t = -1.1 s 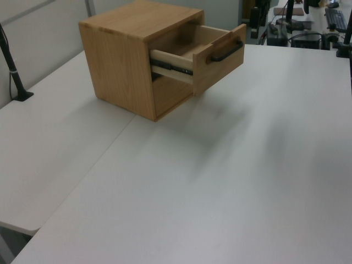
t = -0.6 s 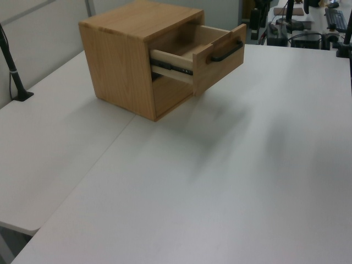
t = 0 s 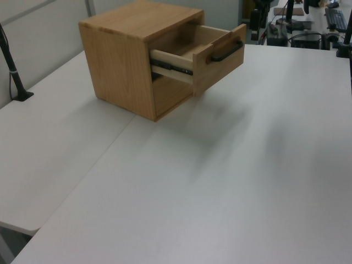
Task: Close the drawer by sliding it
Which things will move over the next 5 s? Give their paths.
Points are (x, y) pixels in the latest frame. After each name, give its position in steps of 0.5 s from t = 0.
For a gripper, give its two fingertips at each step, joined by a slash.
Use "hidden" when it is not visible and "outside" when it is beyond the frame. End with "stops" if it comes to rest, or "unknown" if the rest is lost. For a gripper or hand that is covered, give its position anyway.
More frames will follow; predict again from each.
wooden drawer with black handle: (199, 54) (199, 54) (199, 54) (199, 54) (198, 53) (191, 52) (178, 48) (166, 45) (159, 43) stops
gripper: (262, 29)/(255, 40) (262, 32)/(260, 44) (261, 41)/(260, 52) (250, 56)/(250, 56) (234, 55)/(234, 55) (224, 60)/(224, 60) (208, 56)/(208, 56) (197, 48)/(197, 48) (190, 45)/(190, 45) (191, 45)/(191, 45) (208, 43)/(208, 44)

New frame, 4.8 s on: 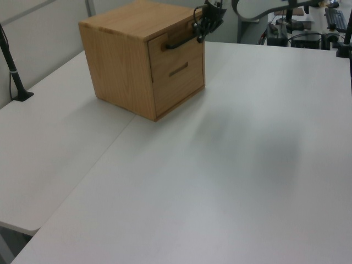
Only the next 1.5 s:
gripper: (201, 42)/(201, 42) (229, 45)/(229, 45) (260, 45)/(260, 47) (265, 37)/(259, 48)

